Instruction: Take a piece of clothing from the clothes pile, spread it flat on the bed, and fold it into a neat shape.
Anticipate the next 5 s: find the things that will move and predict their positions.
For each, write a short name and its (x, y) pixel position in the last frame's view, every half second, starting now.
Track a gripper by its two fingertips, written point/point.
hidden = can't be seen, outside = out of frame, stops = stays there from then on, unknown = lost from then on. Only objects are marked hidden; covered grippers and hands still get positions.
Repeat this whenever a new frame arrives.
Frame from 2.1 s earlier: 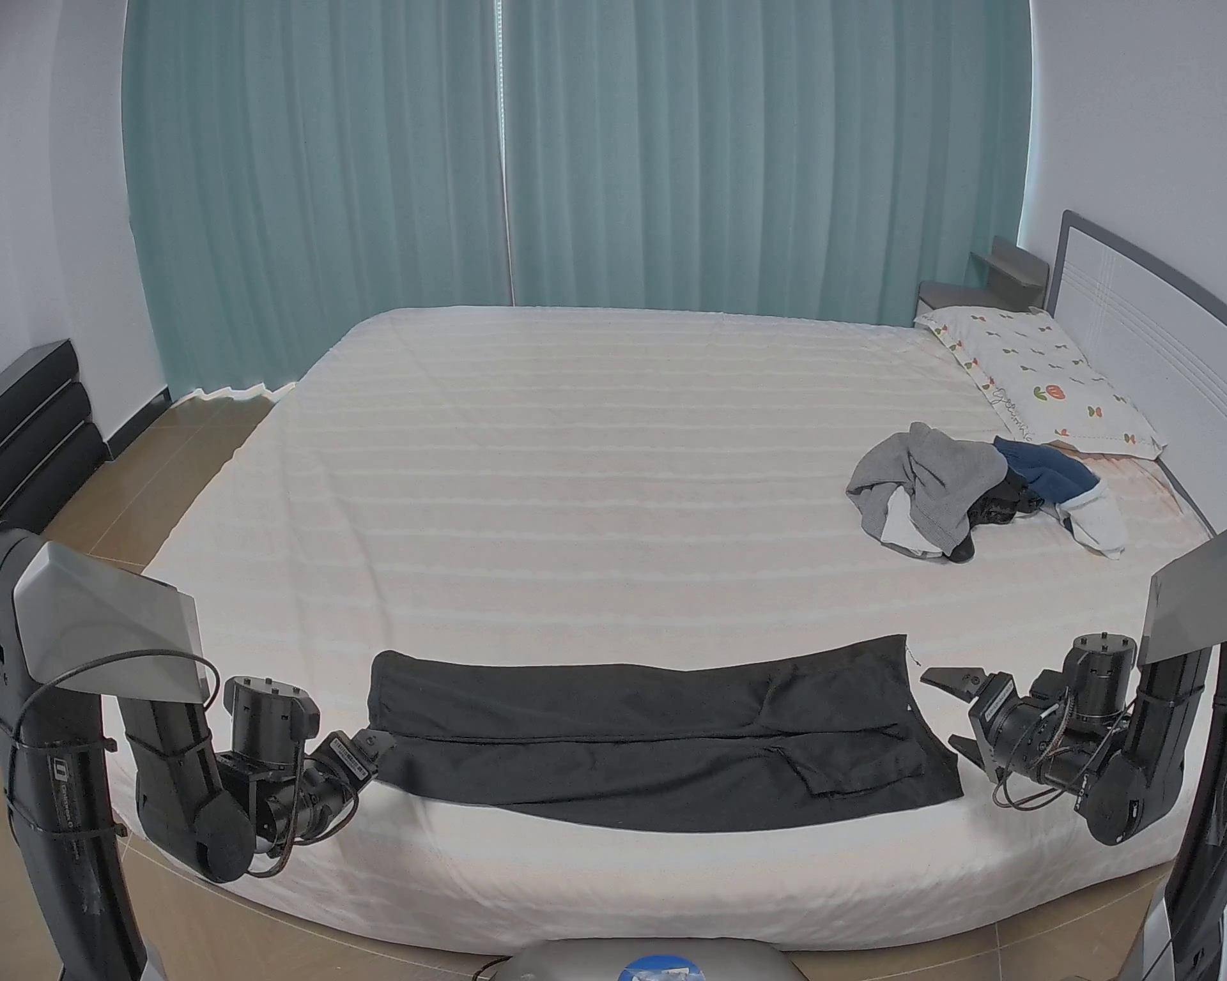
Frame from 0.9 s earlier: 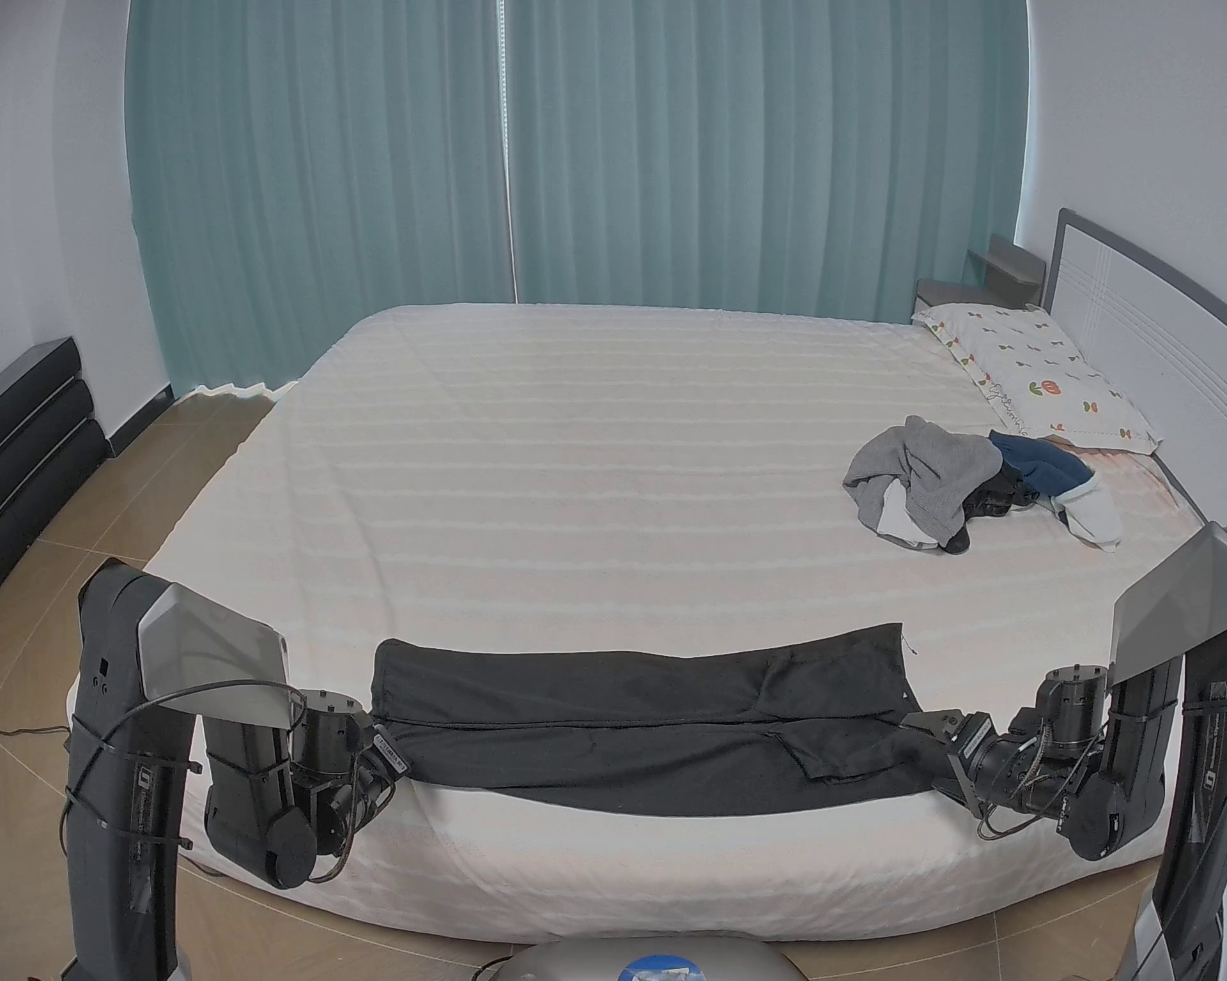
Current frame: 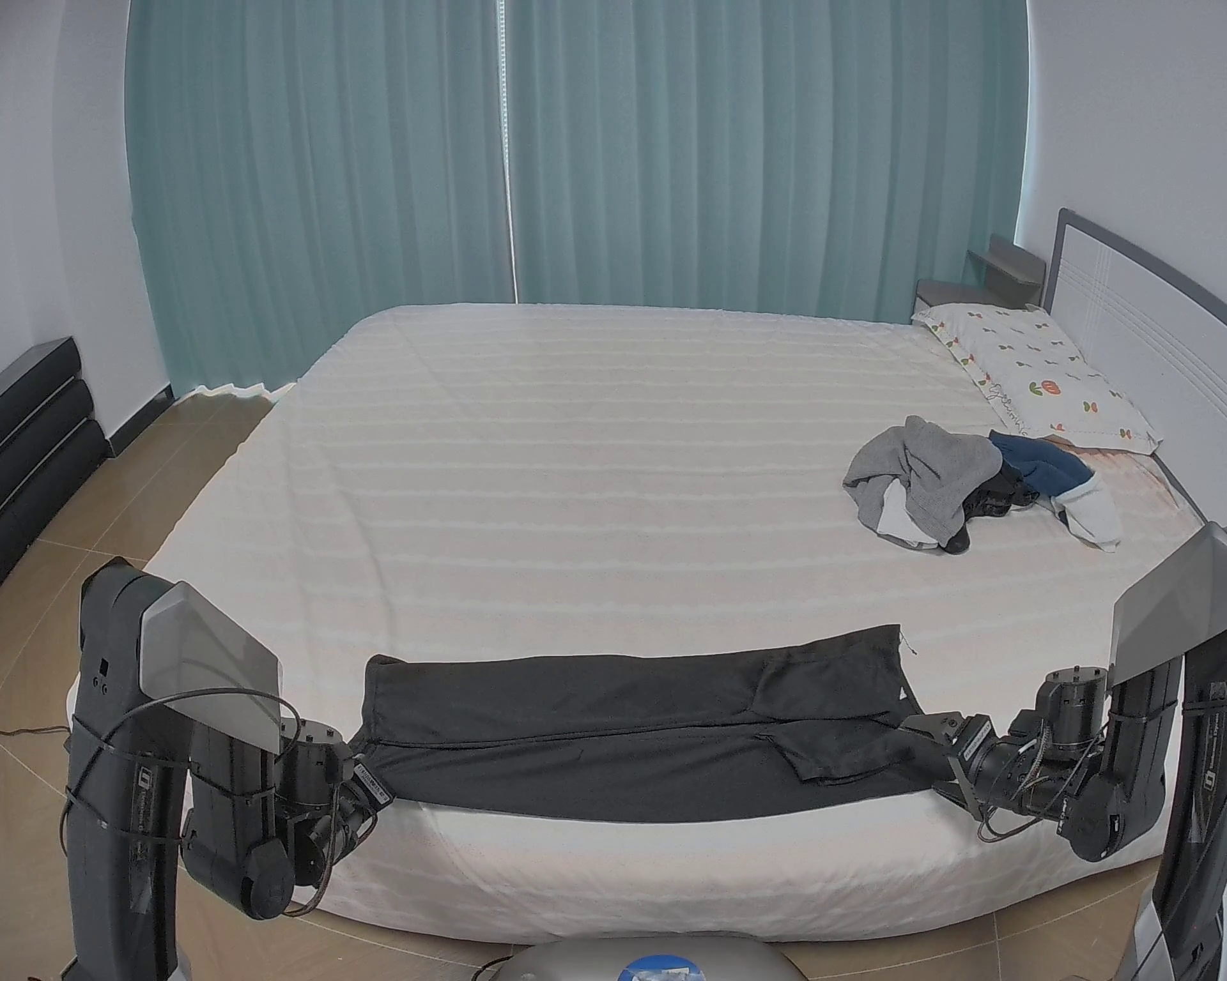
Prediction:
black trousers: (663, 732) (663, 732) (663, 742) (663, 758) (663, 774) stops
robot's left gripper: (359, 779)/(362, 777) (328, 799)/(389, 755) (322, 774)/(375, 722) (342, 771)/(394, 721) (354, 774)/(403, 730) (361, 740)/(364, 737) (355, 704)/(358, 701) (345, 697)/(349, 695) (358, 728)/(361, 725) (360, 733)/(363, 731) (360, 738)/(363, 736)
robot's right gripper: (909, 717)/(937, 776) (916, 709)/(943, 770) (936, 689)/(959, 752) (928, 700)/(952, 762) (925, 703)/(950, 764) (925, 704)/(950, 765) (925, 705)/(950, 767) (925, 706)/(951, 767) (923, 703)/(950, 764) (901, 685)/(941, 727) (869, 694)/(916, 729)

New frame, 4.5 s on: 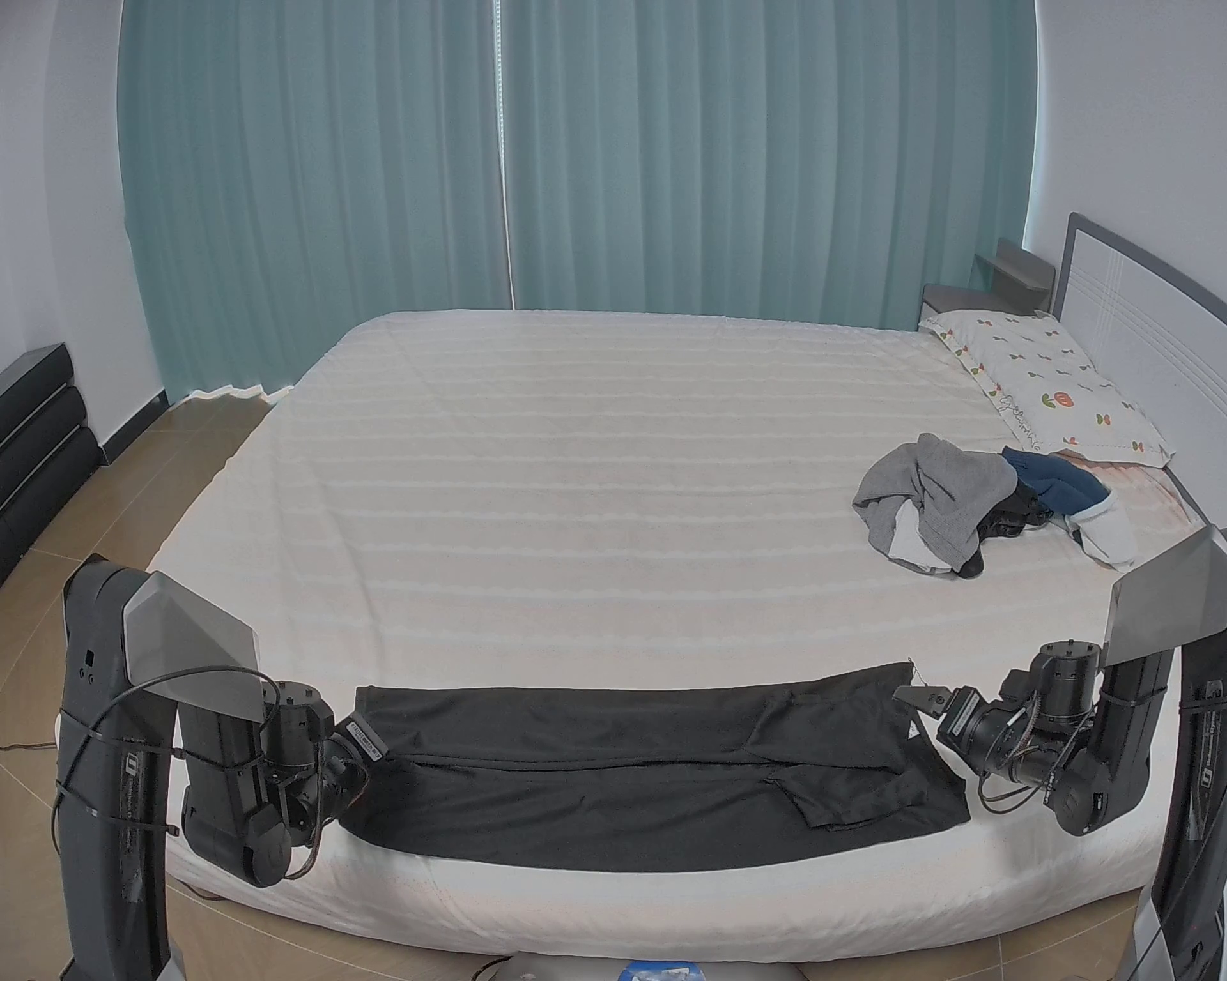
robot's left gripper: (360, 733)/(363, 731) (360, 738)/(363, 736) (361, 740)/(364, 738) (361, 742)/(364, 740) (367, 749)/(371, 747) (359, 753)/(382, 738) (330, 748)/(388, 704) (349, 707)/(401, 660) (366, 684)/(369, 681) (360, 686)/(366, 680) (331, 718)/(382, 669)
robot's right gripper: (901, 685)/(941, 727) (869, 694)/(916, 729) (861, 706)/(911, 735) (893, 721)/(896, 723) (909, 709)/(912, 711) (906, 717)/(909, 719) (890, 691)/(936, 726) (920, 662)/(960, 704) (921, 659)/(956, 708) (915, 658)/(950, 707) (904, 657)/(940, 705)

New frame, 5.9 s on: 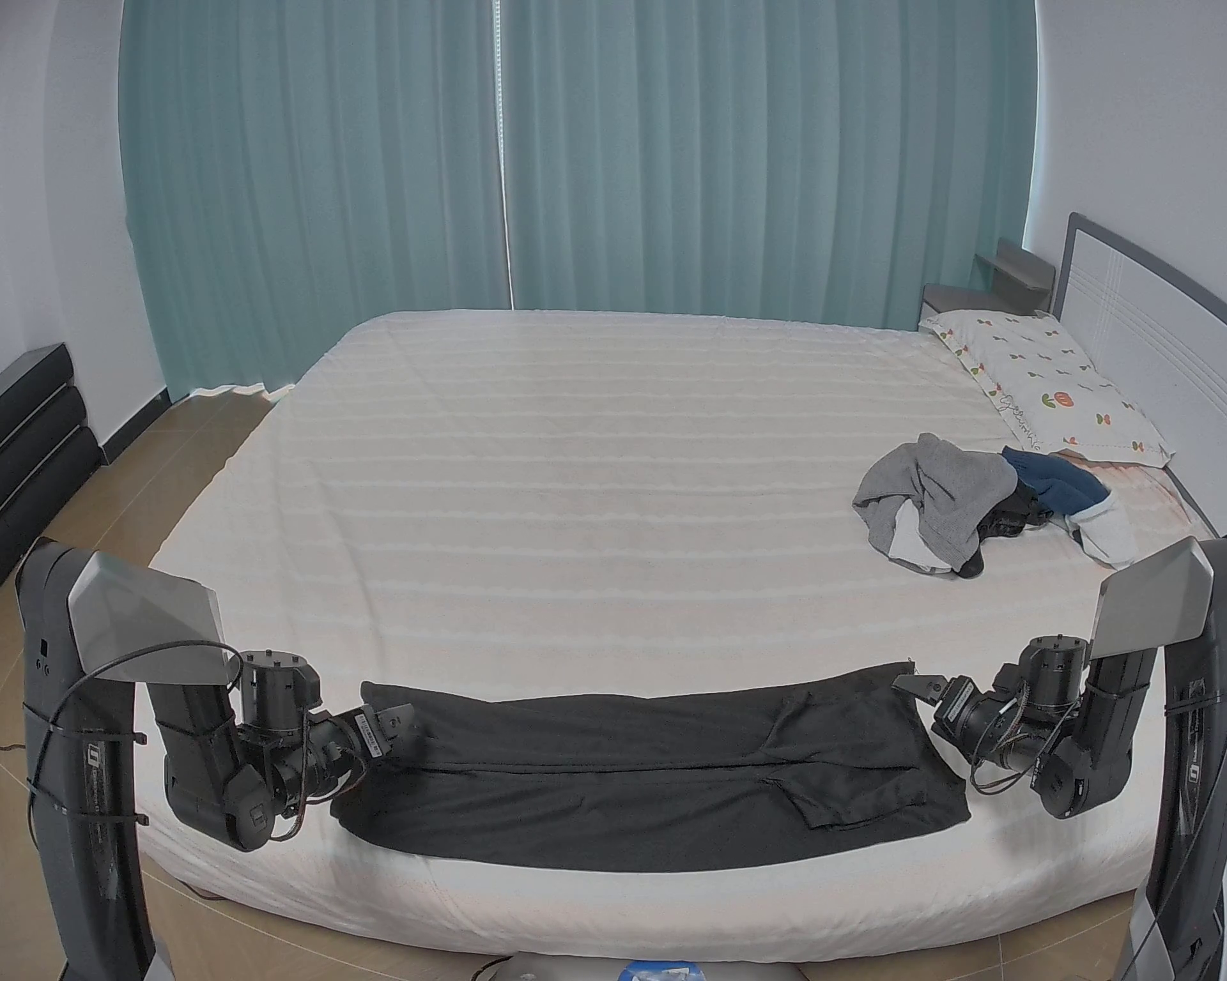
black trousers: (661, 774) (661, 774) (661, 773) (660, 772) (660, 764) (660, 753) (665, 745) (637, 744) (594, 745) (562, 746) (557, 756)
robot's left gripper: (339, 734)/(408, 711) (355, 736)/(427, 728) (356, 750)/(427, 744) (384, 744)/(390, 743) (381, 740)/(387, 740) (382, 740)/(387, 739) (411, 714)/(417, 712) (432, 687)/(438, 685) (527, 677)/(535, 676) (618, 693)/(626, 692) (588, 698)/(658, 684)

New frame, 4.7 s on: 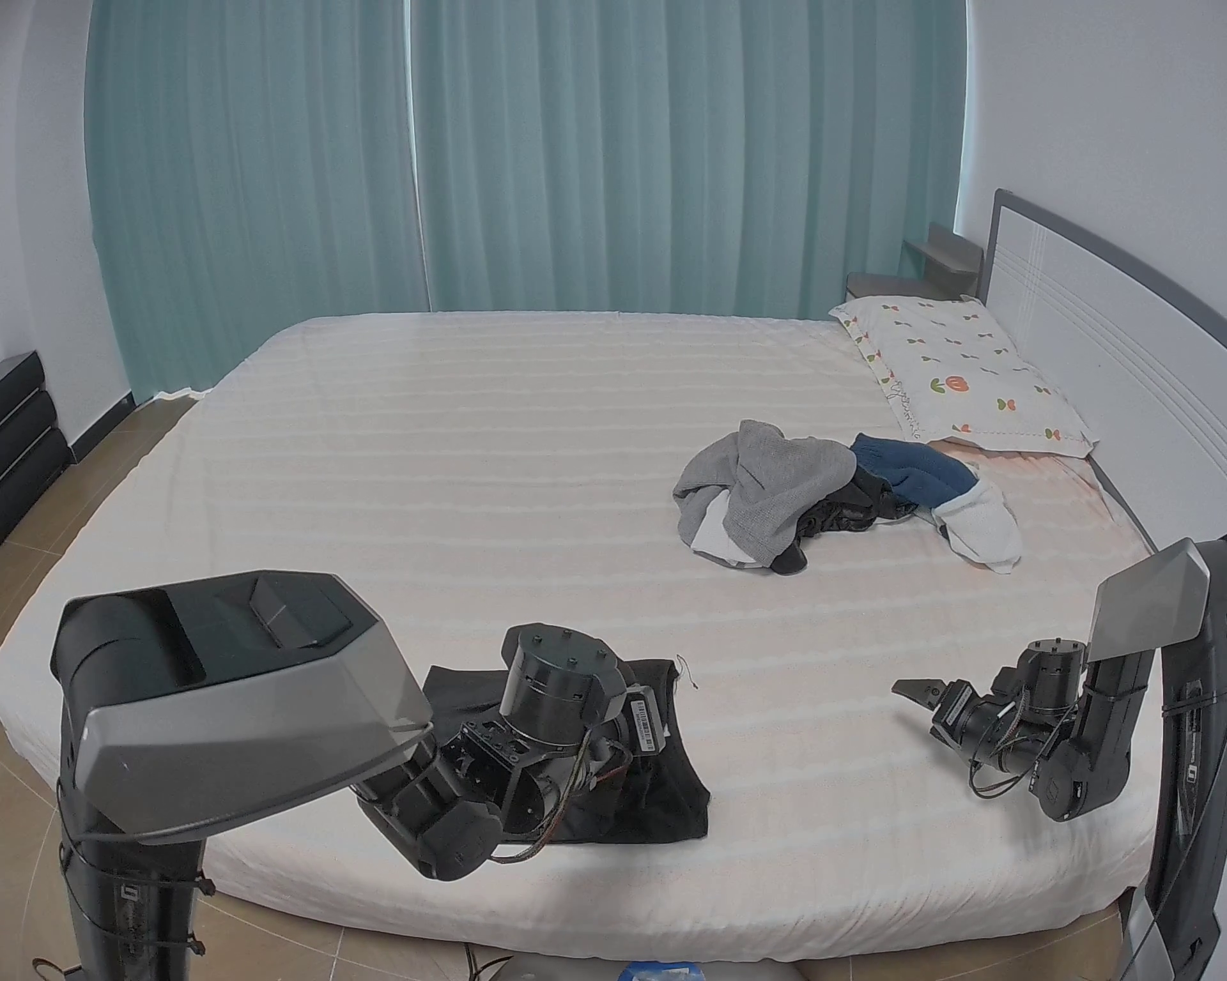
black trousers: (554, 747) (560, 763) (561, 748) (562, 733) (564, 718) (628, 719) (692, 720) (740, 724) stops
robot's left gripper: (620, 690)/(628, 689) (570, 706)/(664, 684) (493, 729)/(566, 677) (439, 762)/(494, 702) (413, 741)/(459, 677) (412, 741)/(457, 677) (413, 744)/(459, 681) stops
robot's right gripper: (898, 679)/(934, 722) (898, 680)/(934, 723) (898, 680)/(934, 723) (898, 680)/(934, 723) (897, 679)/(933, 722) (843, 671)/(891, 710) (767, 687)/(836, 714) (781, 703)/(860, 715) (793, 702)/(872, 710) (822, 725)/(902, 724) (889, 743)/(964, 731)

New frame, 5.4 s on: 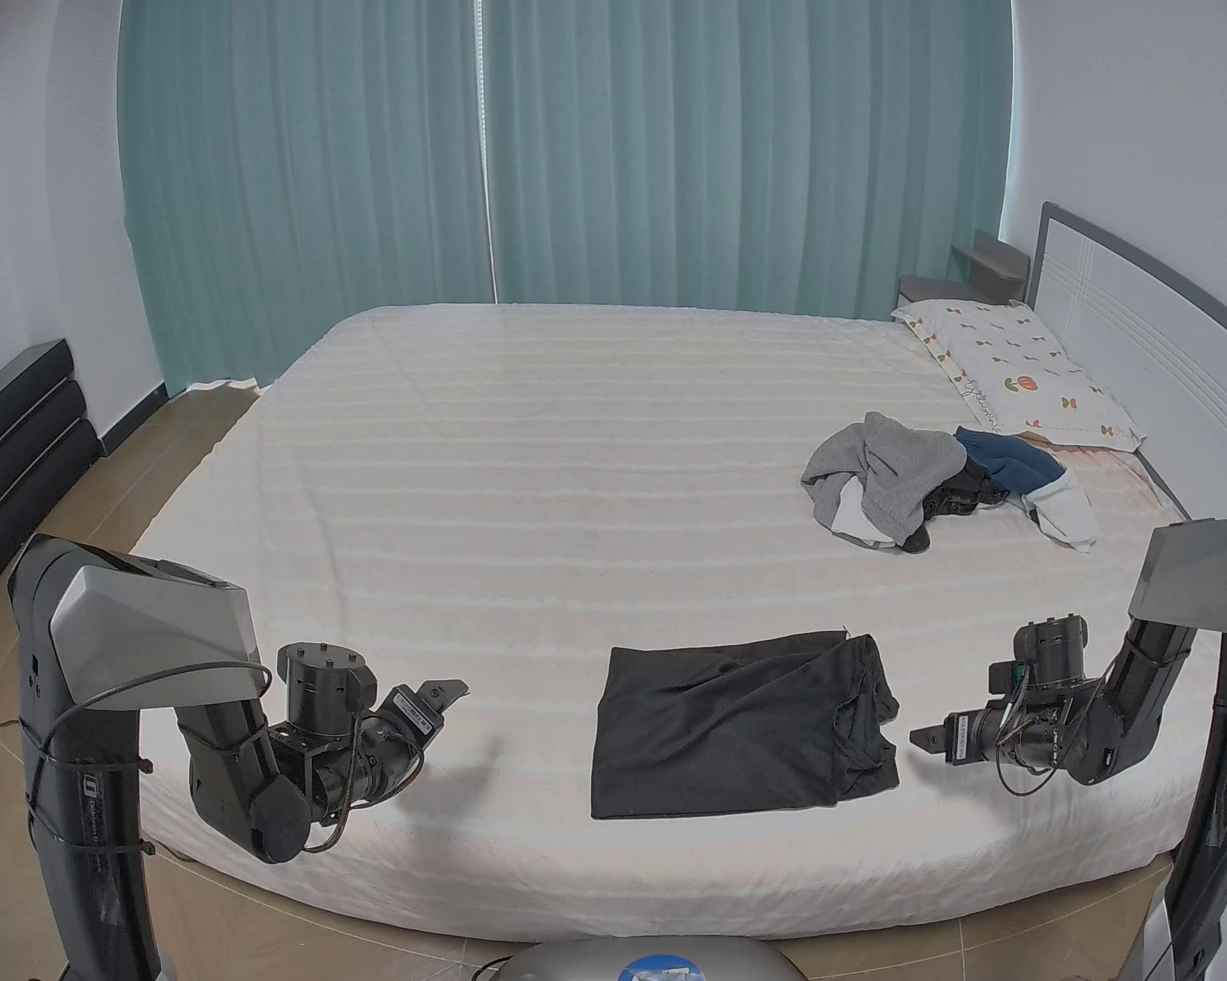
black trousers: (742, 726) (742, 726) (743, 727) (745, 728) (748, 741) (751, 764) (753, 767) (758, 765) (760, 765) (757, 753) (752, 721)
robot's right gripper: (915, 727)/(985, 718) (845, 701)/(919, 703) (866, 735)/(940, 723) (905, 732)/(976, 716) (869, 648)/(928, 672) (836, 653)/(889, 683) (883, 652)/(885, 654) (897, 641)/(900, 643) (891, 645)/(903, 656) (875, 674)/(916, 707) (864, 709)/(908, 733)

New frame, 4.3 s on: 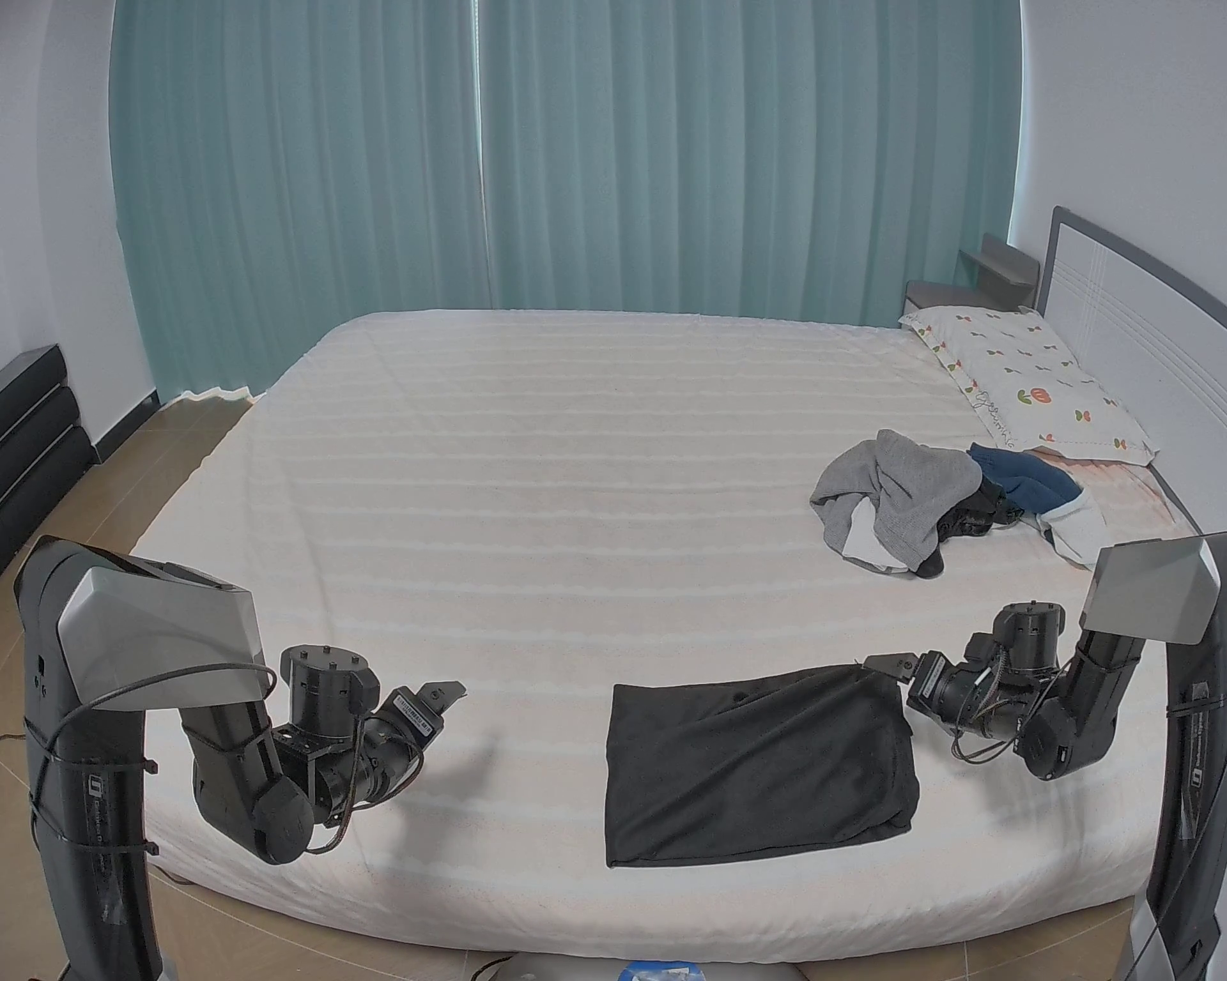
black trousers: (759, 766) (754, 734) (749, 702) (748, 696) (748, 696) (748, 696) (752, 696) (755, 697) (751, 697) (727, 697) (665, 705)
robot's right gripper: (872, 653)/(914, 691) (869, 703)/(914, 728) (861, 706)/(905, 730) (852, 701)/(897, 724) (866, 725)/(882, 733) (890, 730)/(893, 730) (907, 742)/(910, 743) (913, 753)/(915, 753) (894, 732)/(941, 742) (892, 669)/(932, 703) (863, 662)/(903, 705)

